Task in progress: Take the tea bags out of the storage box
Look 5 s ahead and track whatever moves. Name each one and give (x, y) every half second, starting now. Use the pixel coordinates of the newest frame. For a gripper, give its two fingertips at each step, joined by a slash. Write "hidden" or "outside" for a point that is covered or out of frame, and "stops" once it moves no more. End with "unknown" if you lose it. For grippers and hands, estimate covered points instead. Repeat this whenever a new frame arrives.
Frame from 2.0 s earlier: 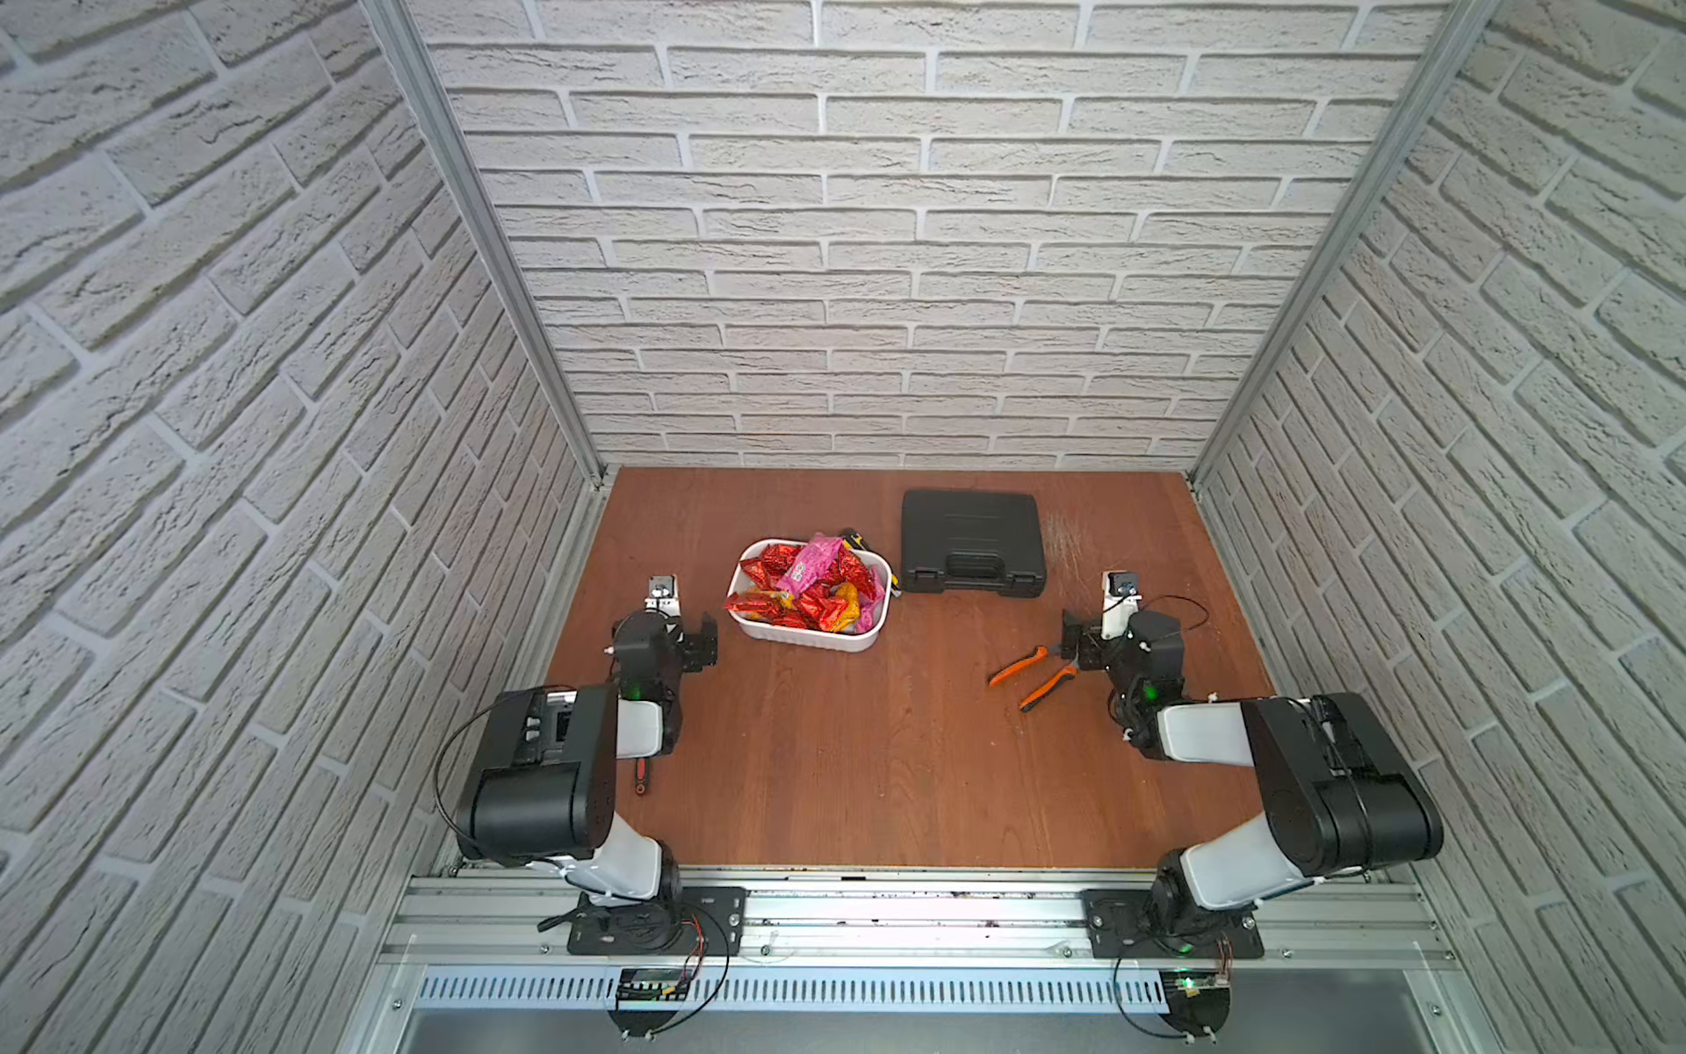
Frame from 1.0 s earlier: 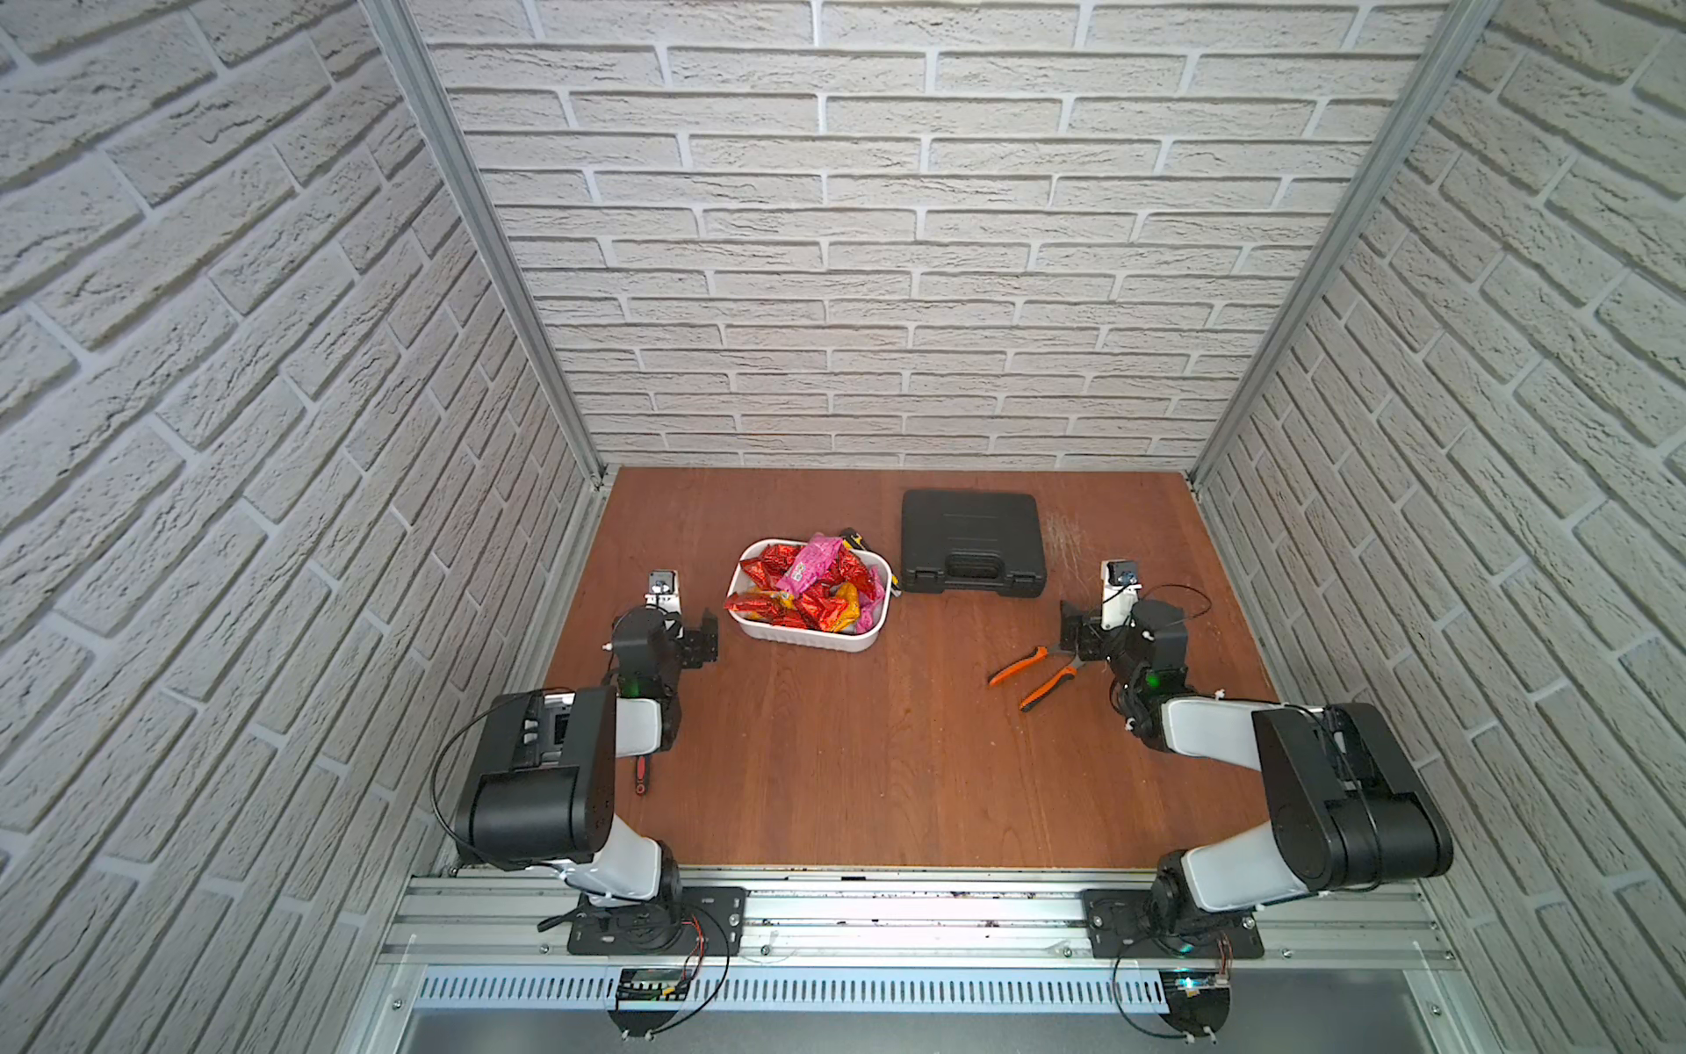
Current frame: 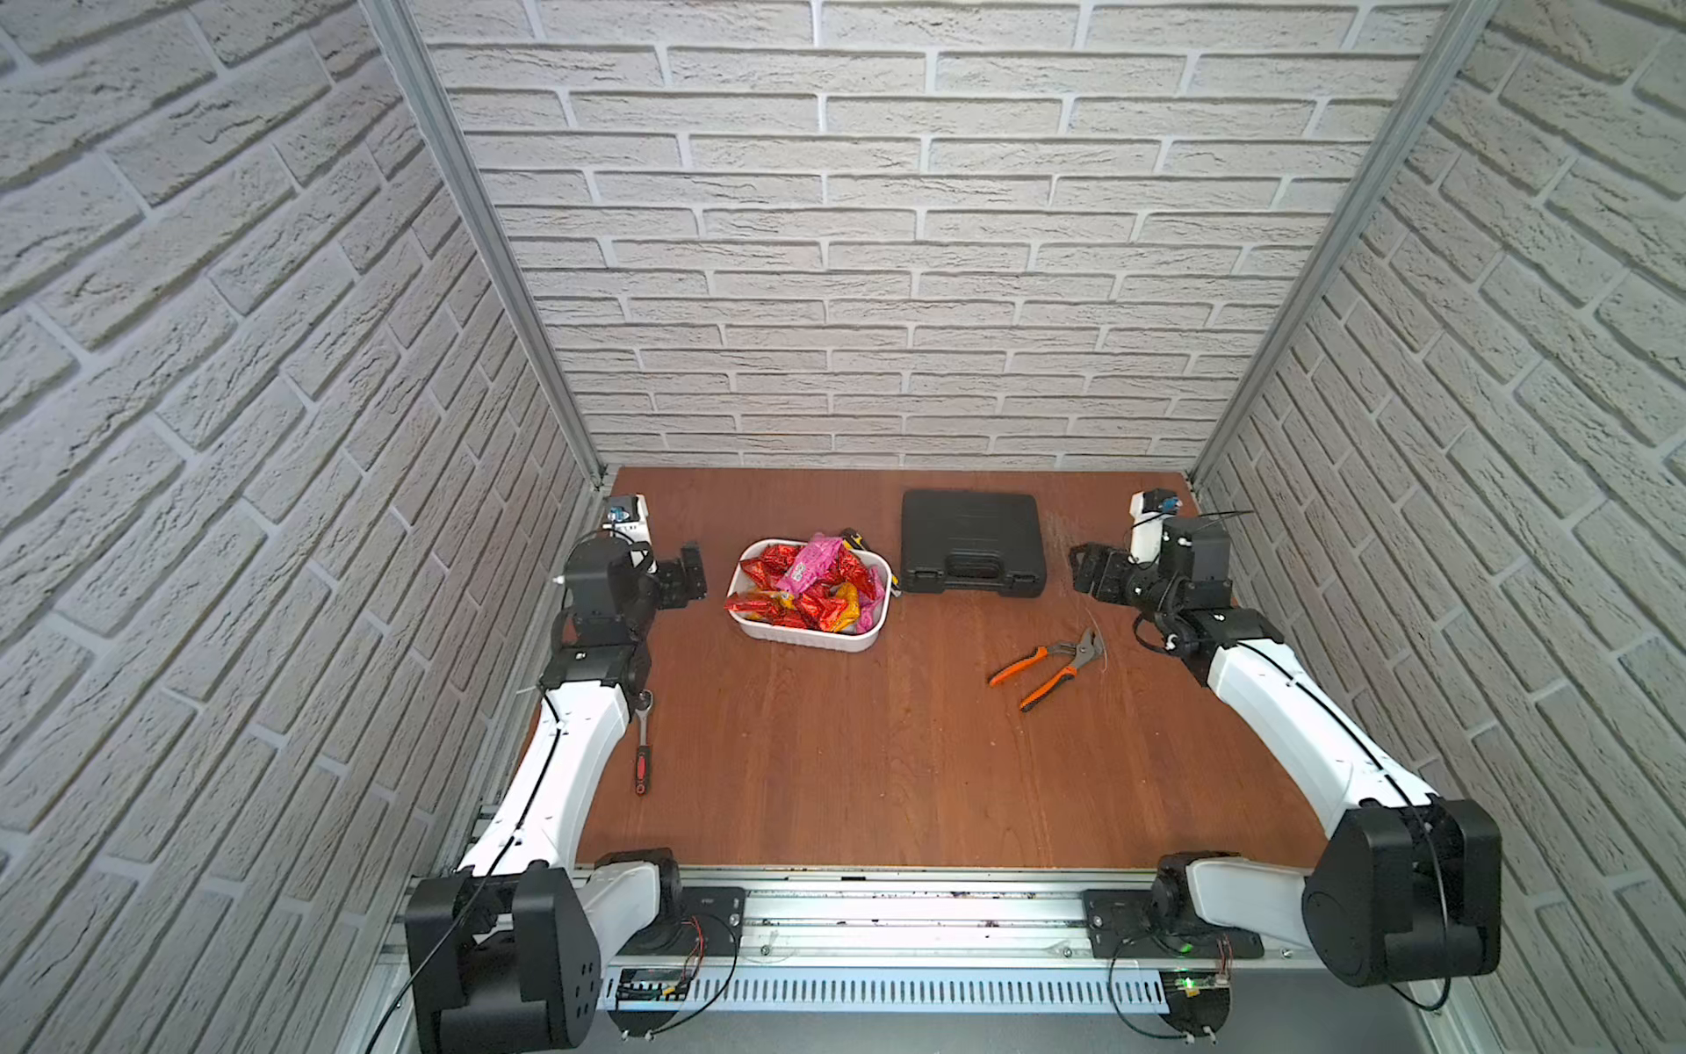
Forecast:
pink tea bag: (814, 564) (814, 564) (814, 564) (818, 566) (838, 578) (859, 590) (888, 617) (889, 621) (890, 624) (905, 686) (904, 705)
robot's left gripper: (627, 551)/(696, 545) (728, 562)/(783, 565) (776, 542)/(815, 543) (801, 556)/(817, 557) (804, 549)/(806, 549) (847, 590)/(849, 590) (881, 613)/(883, 614) (886, 616)/(888, 617) (846, 608)/(894, 619) (720, 642)/(768, 616) (714, 662)/(758, 630)
robot's right gripper: (1072, 553)/(1124, 561) (1019, 603)/(1058, 616) (983, 624)/(1022, 634) (980, 624)/(1020, 634) (975, 614)/(1015, 624) (917, 598)/(949, 605) (892, 604)/(924, 613) (888, 596)/(908, 603) (896, 605)/(899, 606) (912, 666)/(915, 666) (906, 680)/(924, 681)

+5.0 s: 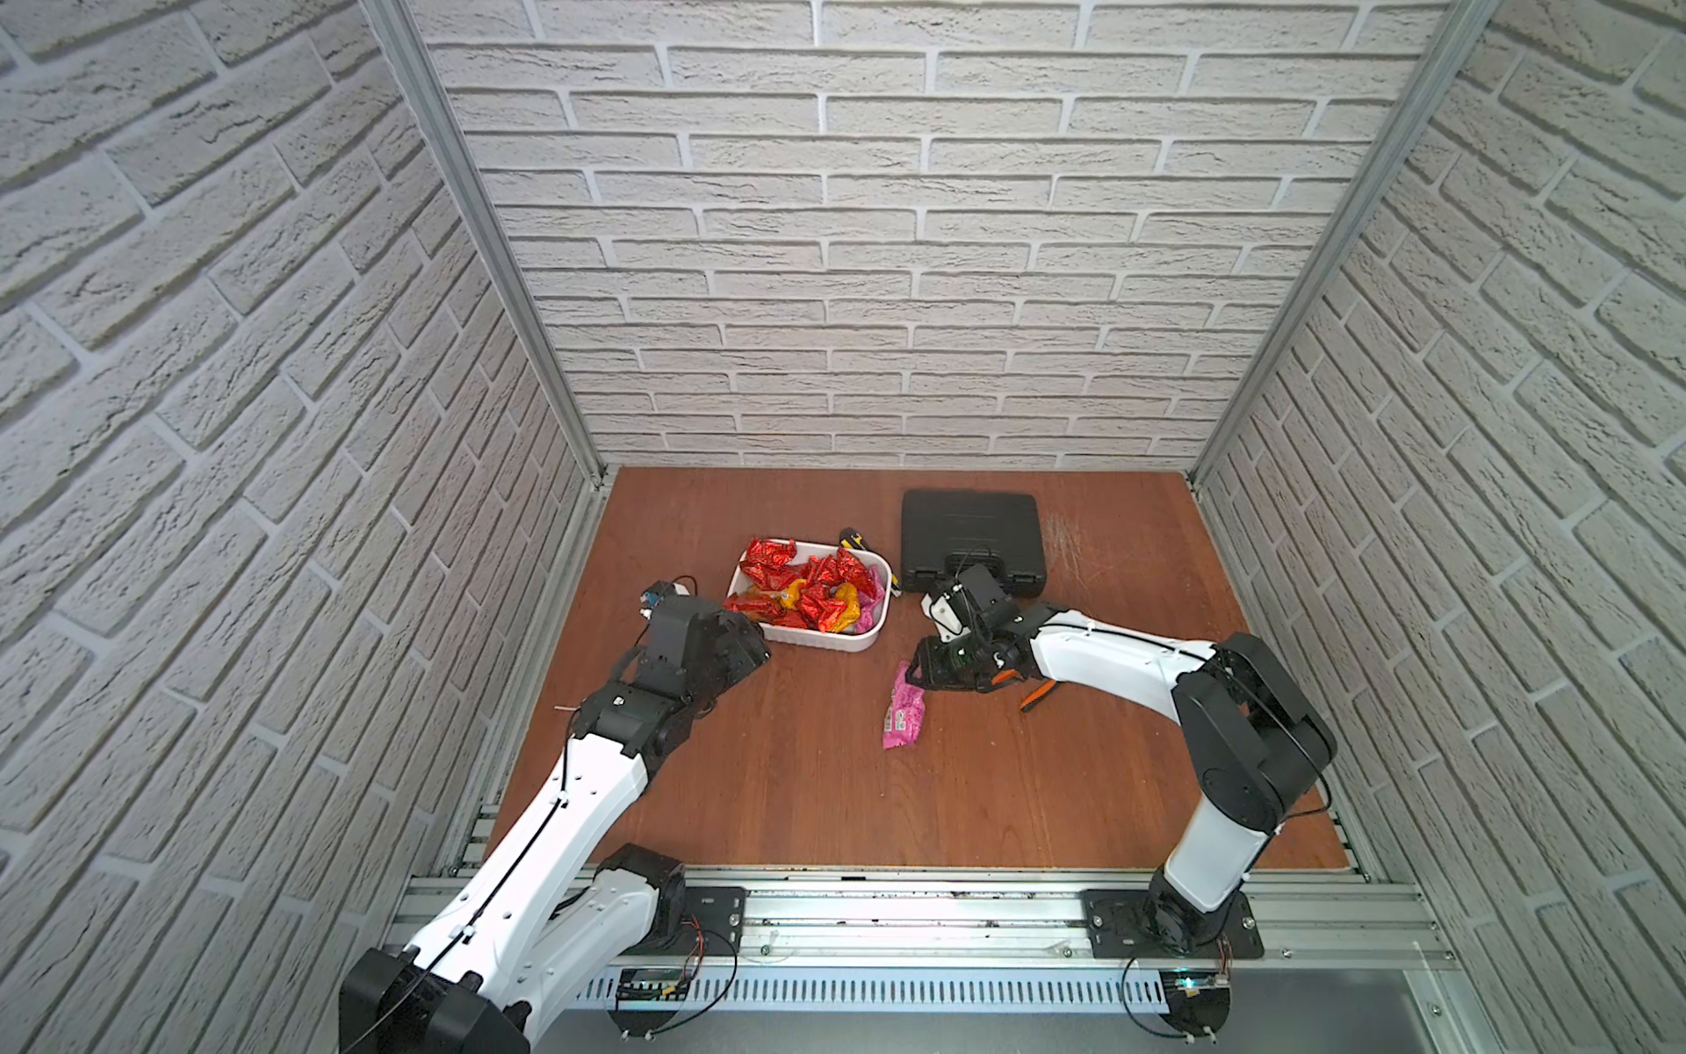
red tea bag: (853, 572) (853, 572) (853, 572) (853, 572) (874, 565) hidden hidden (960, 694) stops
robot's left gripper: (714, 662)/(758, 630) (712, 663)/(754, 628) (701, 661)/(740, 623) (697, 653)/(736, 615) (700, 654)/(737, 615) (711, 658)/(746, 619) (727, 656)/(762, 619) (749, 633)/(785, 609) (778, 610)/(809, 596) (797, 599)/(819, 588) (809, 594)/(810, 593)
robot's right gripper: (906, 679)/(927, 680) (905, 613)/(935, 600) (855, 577)/(878, 554) (853, 584)/(864, 574) (878, 571)/(879, 570) (983, 688)/(985, 687) (966, 718)/(982, 708) (943, 692)/(971, 674) (951, 665)/(981, 658) (963, 661)/(992, 656) (970, 662)/(998, 658)

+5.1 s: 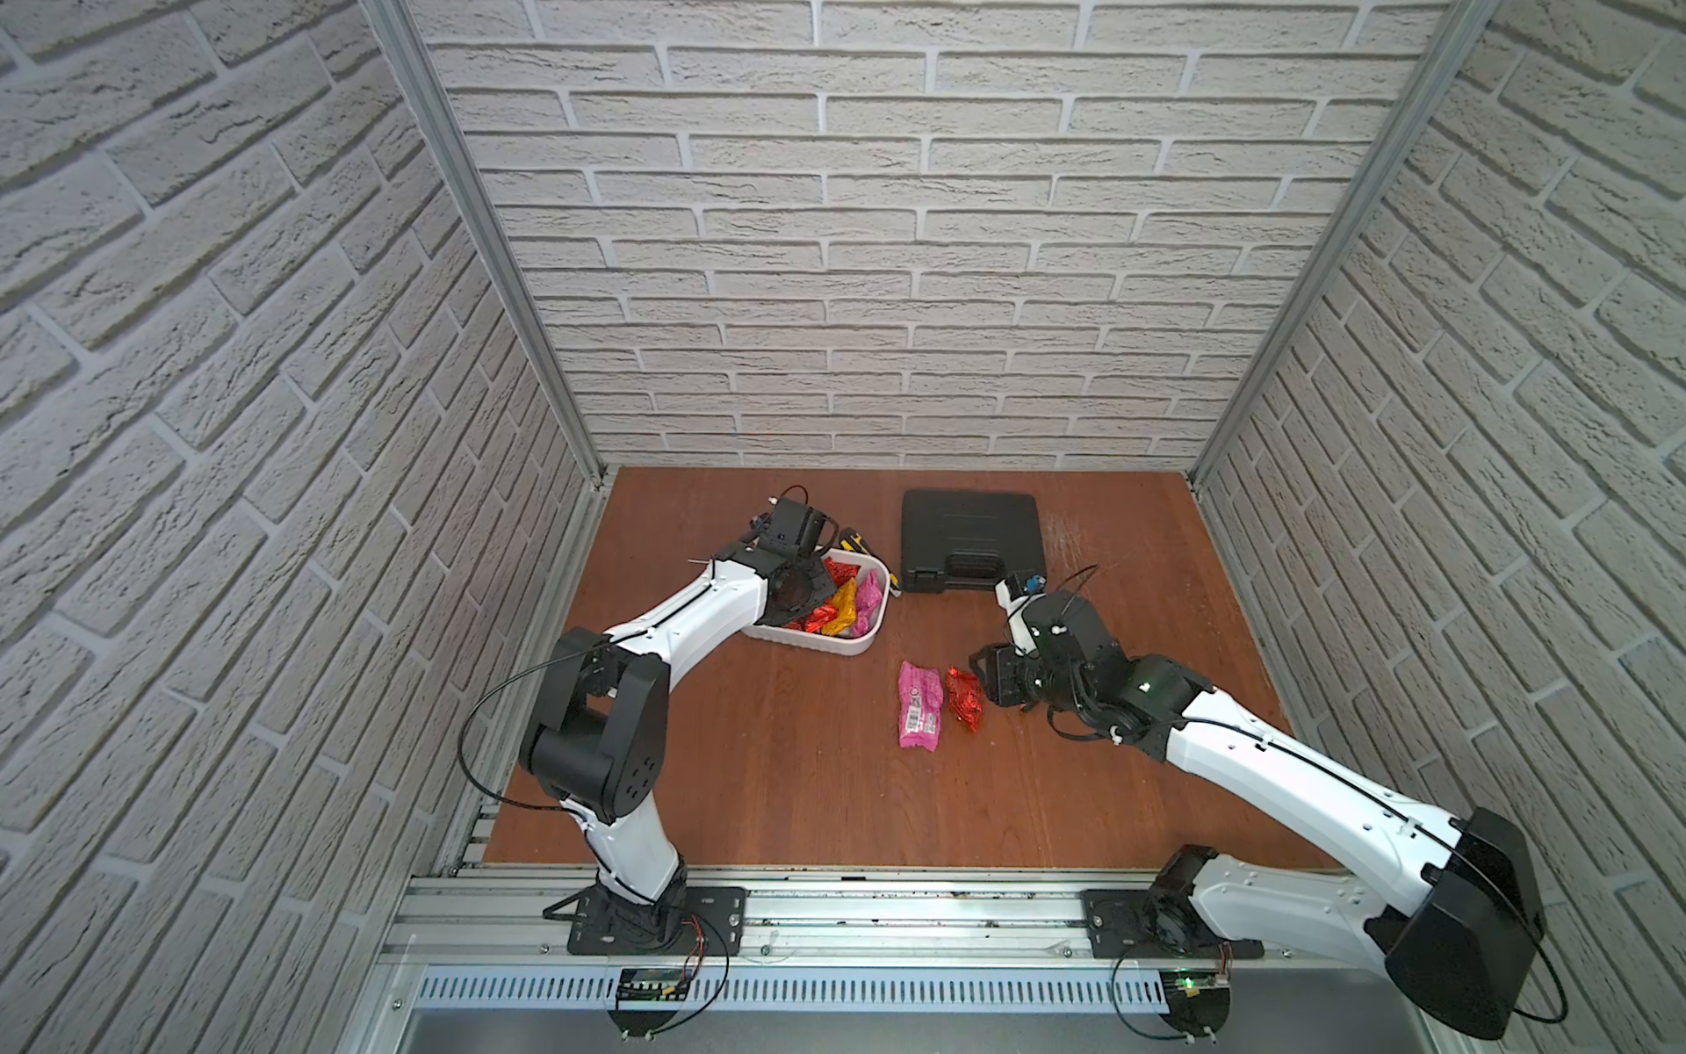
red tea bag: (809, 603) hidden (867, 698) stops
red tea bag: hidden hidden (756, 606) (756, 606) hidden (756, 606) (756, 606) (756, 606) (779, 588) (833, 561) (895, 582)
robot's left gripper: (808, 596)/(810, 595) (822, 590)/(824, 590) (871, 683)/(873, 683) (862, 674)/(891, 678) (741, 616)/(770, 599) (700, 633)/(723, 602) (728, 611)/(740, 584) (744, 608)/(746, 601) (732, 576)/(733, 574) (835, 550)/(836, 549) (888, 576)/(889, 576)
robot's right gripper: (972, 661)/(1000, 656) (977, 660)/(1005, 656) (997, 684)/(1025, 681) (1013, 684)/(1041, 681) (927, 637)/(951, 623) (836, 605)/(855, 587) (836, 611)/(855, 593) (843, 609)/(862, 590) (846, 599)/(868, 583) (891, 589)/(918, 593) (920, 573)/(942, 577)

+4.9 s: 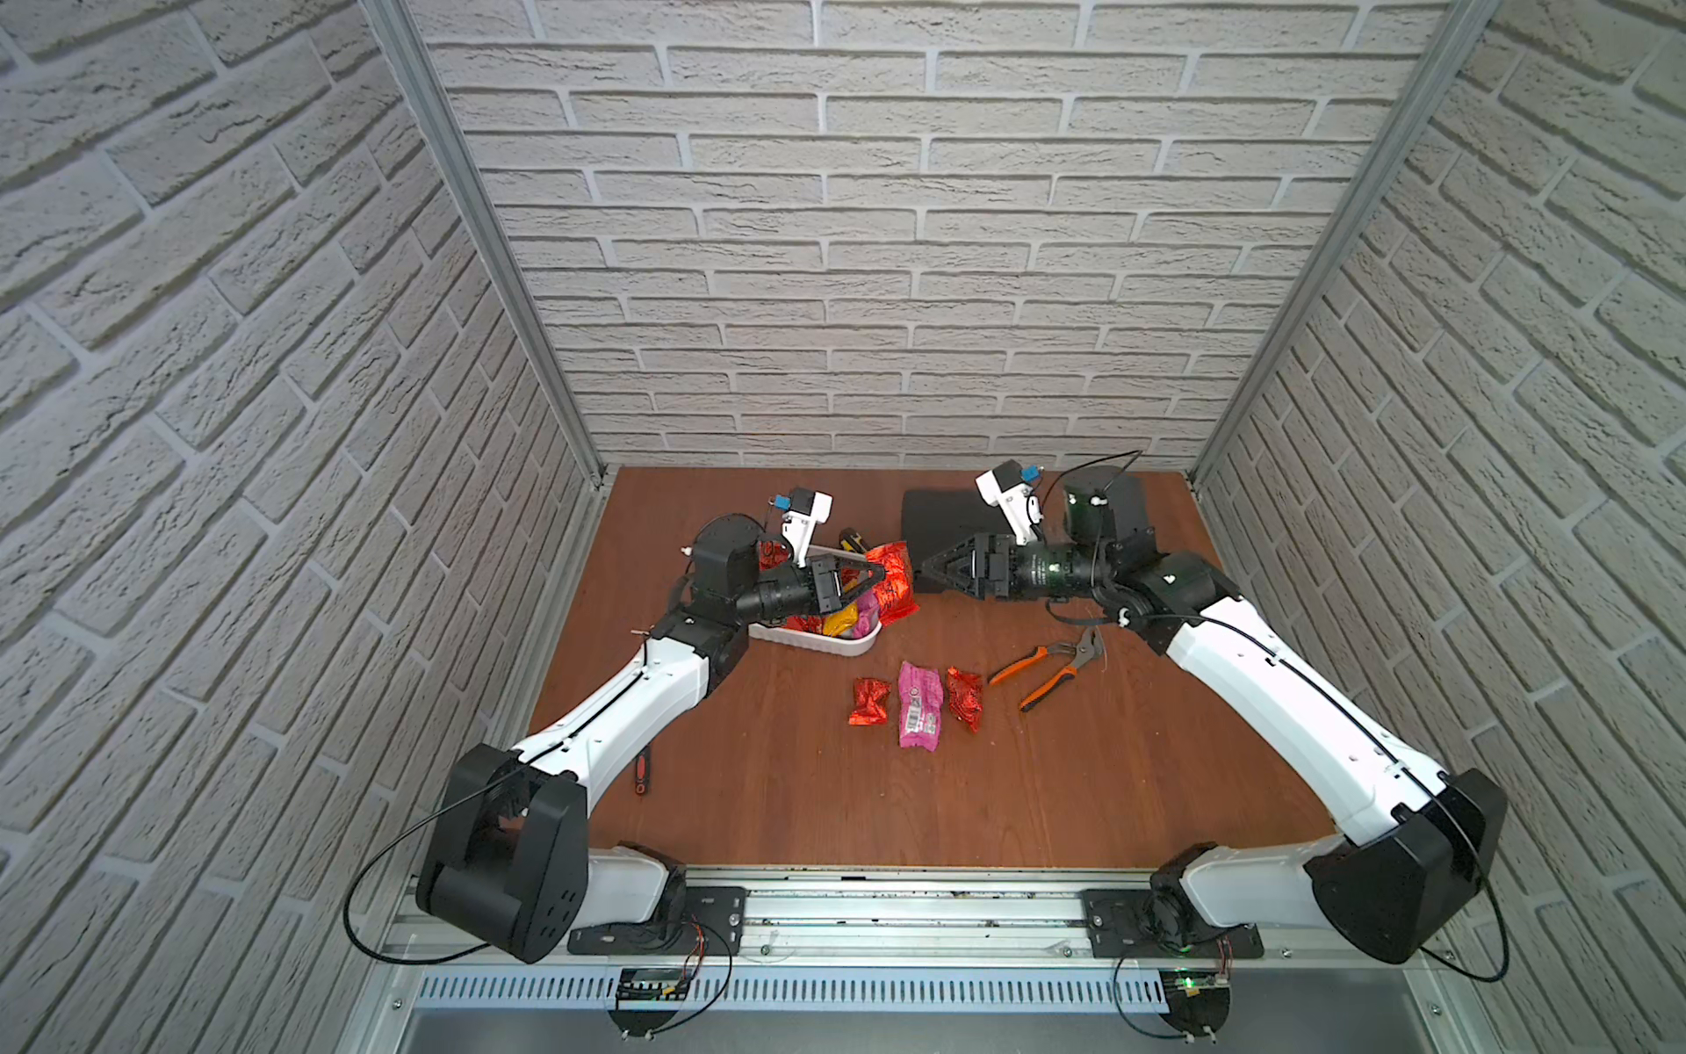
red tea bag: (890, 580) (911, 590) (916, 590) (917, 613) (912, 624) stops
yellow tea bag: (840, 609) (840, 609) (840, 609) (840, 609) (840, 609) (840, 609) (842, 613) (846, 616) (879, 615) (922, 619) (949, 631)
robot's left gripper: (883, 574)/(884, 574) (903, 583)/(904, 584) (881, 576)/(904, 574) (740, 610)/(775, 579) (737, 623)/(769, 593) (722, 624)/(750, 595) (721, 630)/(747, 600) (720, 625)/(746, 596) (720, 622)/(744, 594) (732, 623)/(758, 598) (743, 624)/(770, 601)
robot's right gripper: (924, 569)/(948, 572) (913, 588)/(928, 592) (922, 589)/(924, 589) (924, 620)/(926, 621) (913, 626)/(918, 630) (898, 596)/(925, 604) (835, 605)/(861, 609) (842, 606)/(846, 607) (863, 592)/(867, 593) (958, 620)/(960, 620) (950, 629)/(952, 630)

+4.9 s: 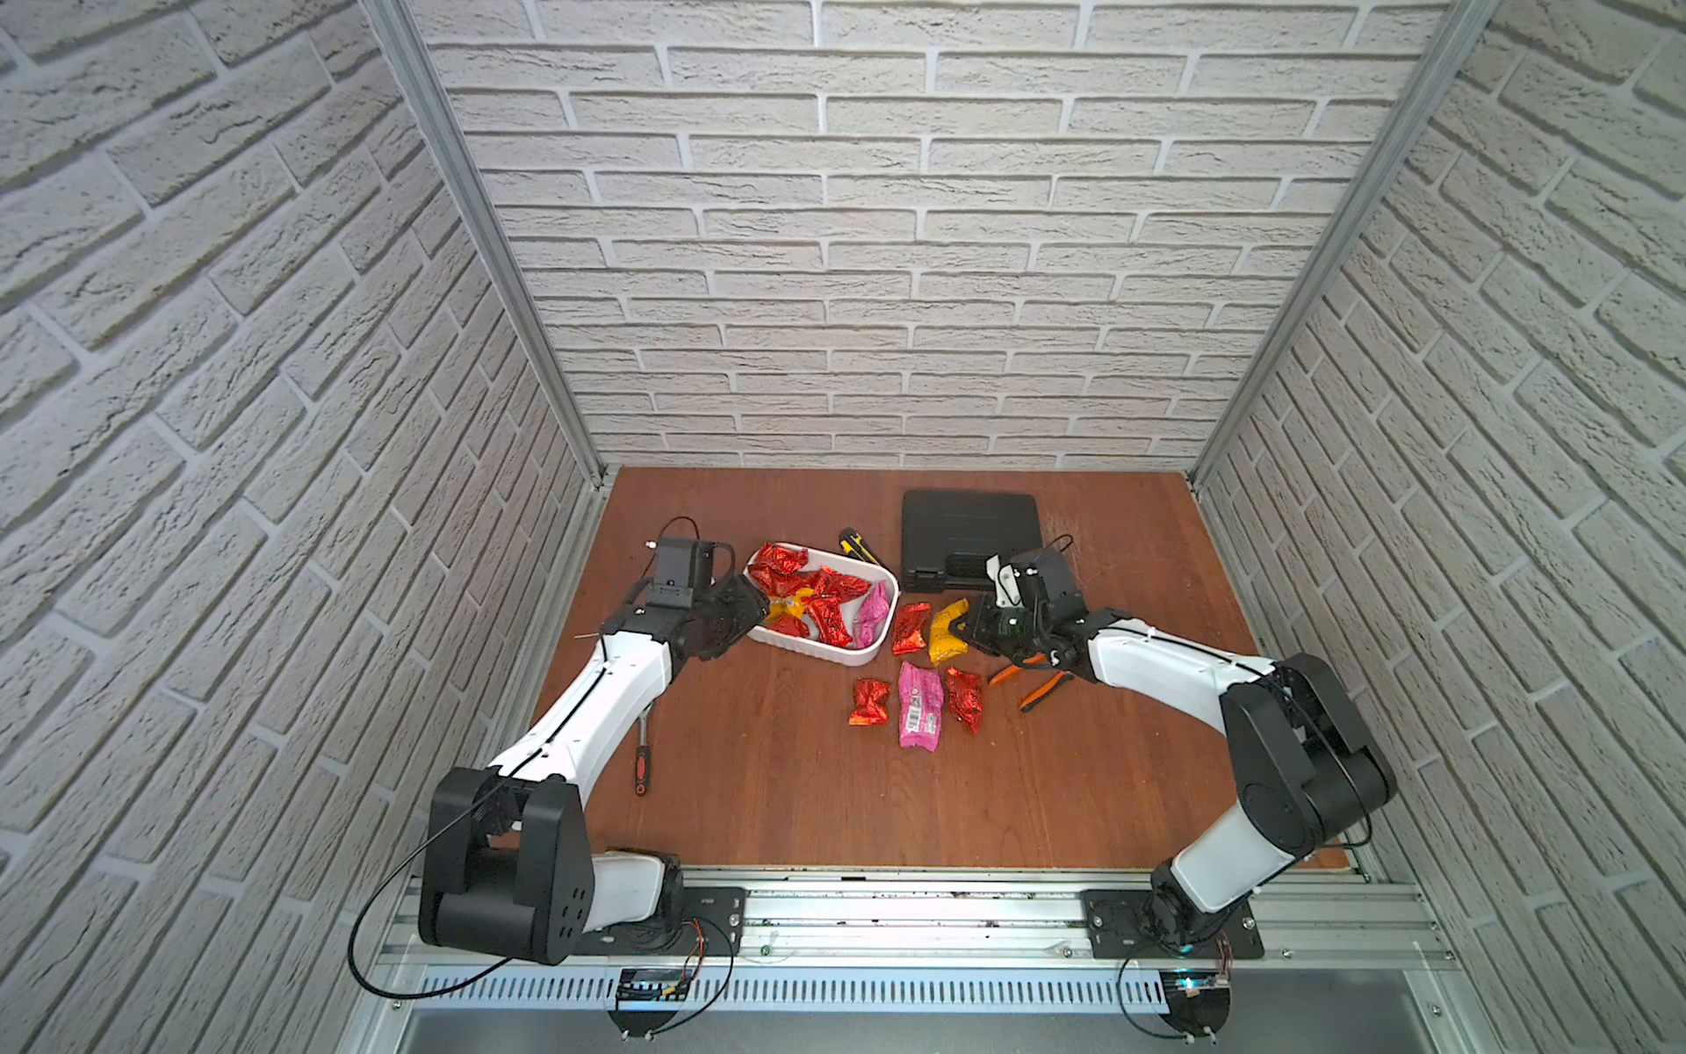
red tea bag: (782, 559) (782, 559) (782, 559) (782, 559) (785, 564) (790, 556) (861, 586) (907, 606) (911, 610) (975, 618) (997, 638)
robot's left gripper: (741, 624)/(768, 601) (748, 615)/(773, 591) (751, 579)/(774, 555) (757, 568)/(778, 545) (769, 564)/(772, 559) (770, 546)/(771, 545) (845, 566)/(846, 566) (893, 598)/(894, 598) (899, 602)/(900, 602) (829, 591)/(868, 578) (748, 616)/(782, 590)
robot's right gripper: (951, 627)/(954, 628) (951, 627)/(974, 636) (969, 593)/(998, 602) (973, 600)/(1003, 607) (976, 597)/(1006, 604) (977, 593)/(1006, 599) (942, 584)/(966, 584) (917, 616)/(938, 617) (911, 620)/(919, 620) (962, 620)/(964, 620) (1005, 650)/(1007, 650)

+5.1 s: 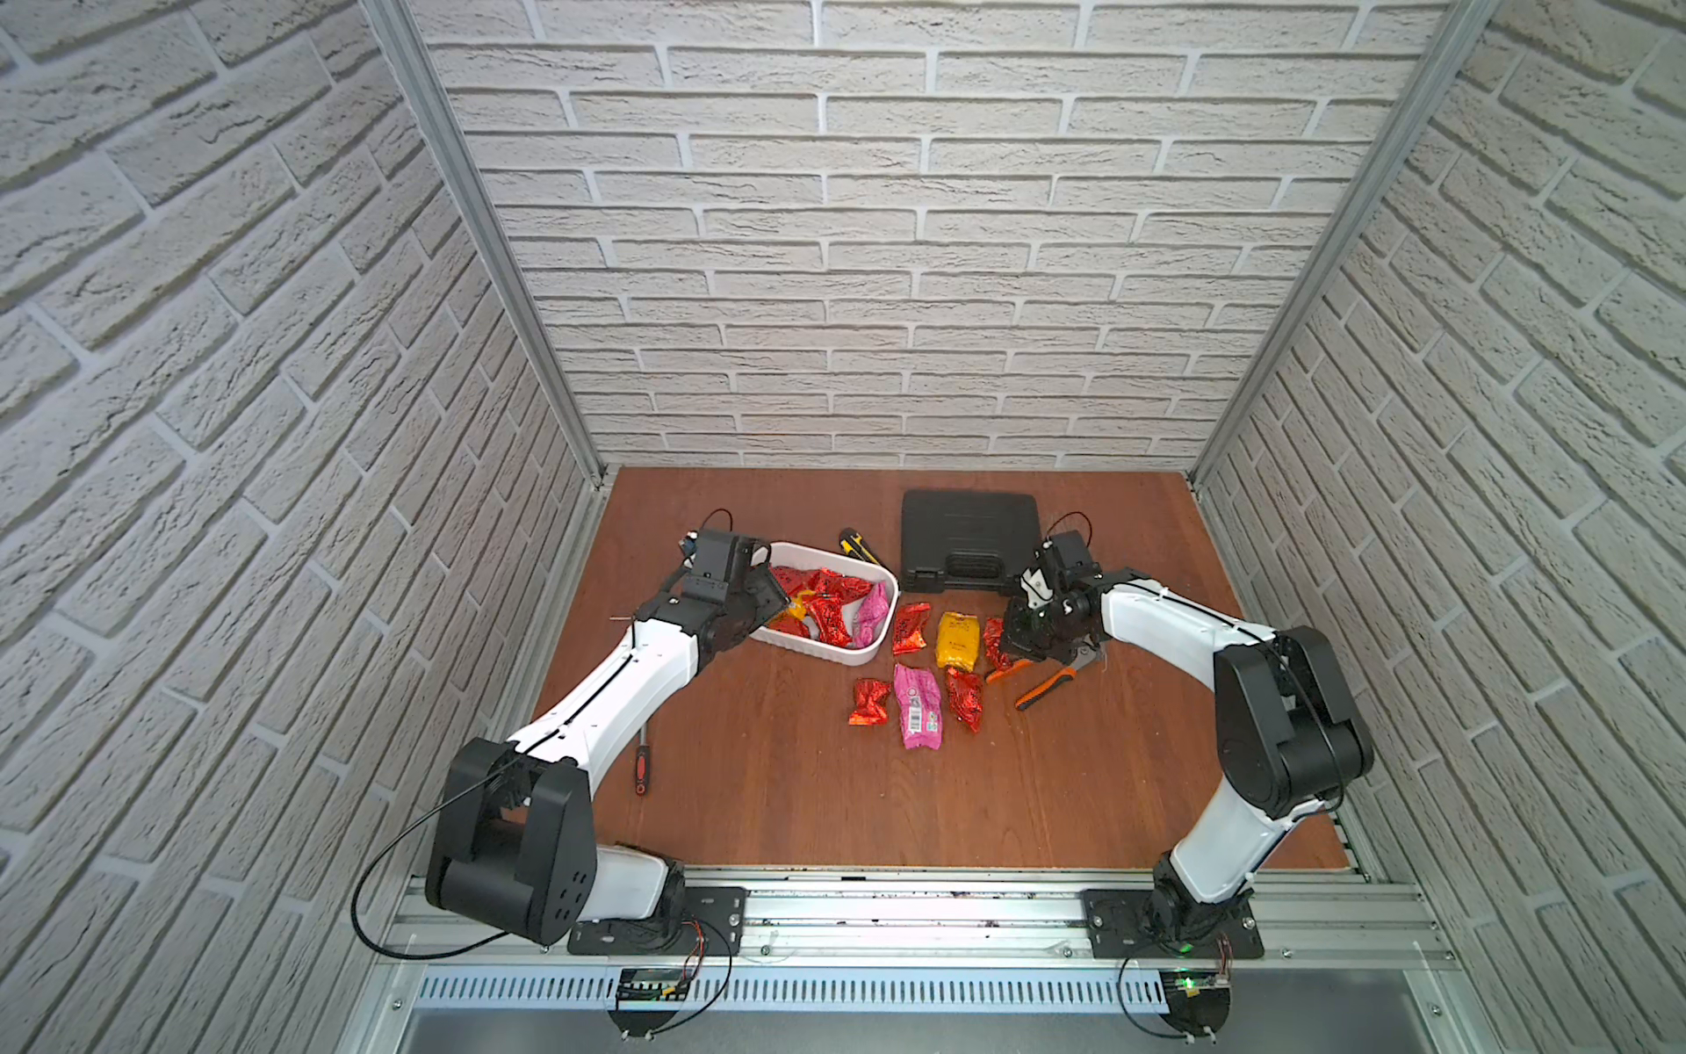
red tea bag: (782, 582) (782, 582) (782, 582) (782, 580) (799, 574) (882, 585) (904, 588) (904, 580) (972, 675) (1010, 760) (1001, 767)
robot's left gripper: (744, 615)/(778, 588) (747, 614)/(779, 588) (753, 592)/(782, 566) (768, 578)/(774, 573) (769, 542)/(770, 541) (876, 583)/(877, 583) (898, 585)/(900, 585) (883, 578)/(909, 585) (799, 581)/(843, 568) (779, 599)/(816, 581) (771, 606)/(809, 586)
robot's right gripper: (1000, 647)/(1002, 648) (992, 624)/(1019, 635) (1004, 618)/(1032, 627) (1004, 618)/(1031, 627) (997, 610)/(1022, 619) (937, 592)/(960, 596) (909, 595)/(926, 601) (906, 595)/(906, 596) (983, 689)/(984, 689) (1017, 768)/(1018, 769) (1007, 749)/(1039, 753)

